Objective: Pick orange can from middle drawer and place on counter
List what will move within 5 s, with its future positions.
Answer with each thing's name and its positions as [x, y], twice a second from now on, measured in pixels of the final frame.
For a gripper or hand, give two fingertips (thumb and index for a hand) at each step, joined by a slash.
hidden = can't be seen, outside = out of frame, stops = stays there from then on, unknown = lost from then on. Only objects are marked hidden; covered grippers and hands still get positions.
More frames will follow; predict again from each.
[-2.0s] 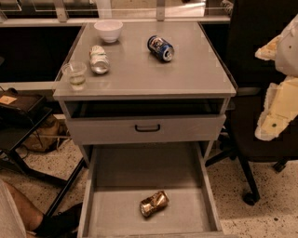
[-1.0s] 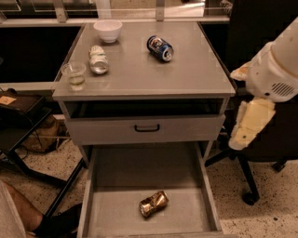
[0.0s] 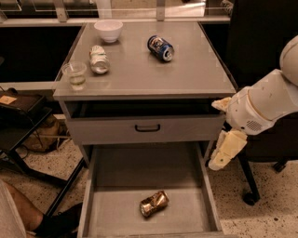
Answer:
robot gripper with taped fingers: [212, 104]/[211, 168] [200, 126]/[199, 185] [187, 156]/[186, 213] [181, 163]/[179, 218] [169, 179]/[166, 232] [165, 181]/[160, 230] [163, 181]/[157, 229] [156, 179]/[152, 224] [149, 176]/[145, 219] [151, 182]/[146, 219] [151, 192]/[147, 216]

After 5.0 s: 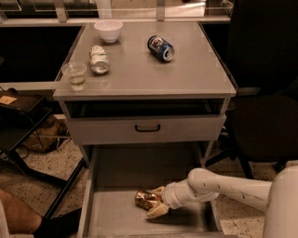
crushed orange can: [149, 201] [147, 196] [143, 185] [140, 172] [137, 159] [135, 132] [133, 114] [130, 87] [131, 55] [143, 50] [150, 59]
black handheld controller: hidden hidden hidden hidden hidden hidden hidden hidden [0, 193] [7, 205] [6, 215]
robot gripper with taped fingers: [151, 192]/[147, 216] [148, 188]/[145, 207] [145, 177]/[143, 196] [142, 163]/[139, 182] [140, 149]/[138, 170] [138, 121]/[136, 144] [136, 104]/[134, 126] [135, 75]/[134, 102] [136, 41]/[135, 69] [148, 39]/[147, 64] [155, 49]/[151, 70]
human hand: outside outside outside outside outside outside outside outside [0, 195]/[12, 196] [2, 199]/[22, 206] [1, 209]/[21, 220]

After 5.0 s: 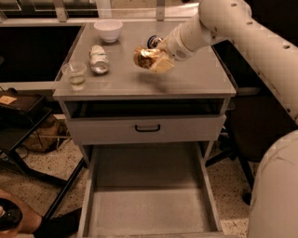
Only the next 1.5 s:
crushed orange can: [150, 59] [152, 68] stops
black handheld controller: [6, 215] [2, 218] [4, 225] [3, 228]
robot gripper with taped fingers: [155, 49]/[151, 70] [156, 59]/[153, 78] [156, 59]/[154, 79] [156, 59]/[153, 80]
human hand: [1, 209]/[21, 220] [0, 220]/[14, 221] [0, 223]/[16, 214] [0, 227]/[14, 216]

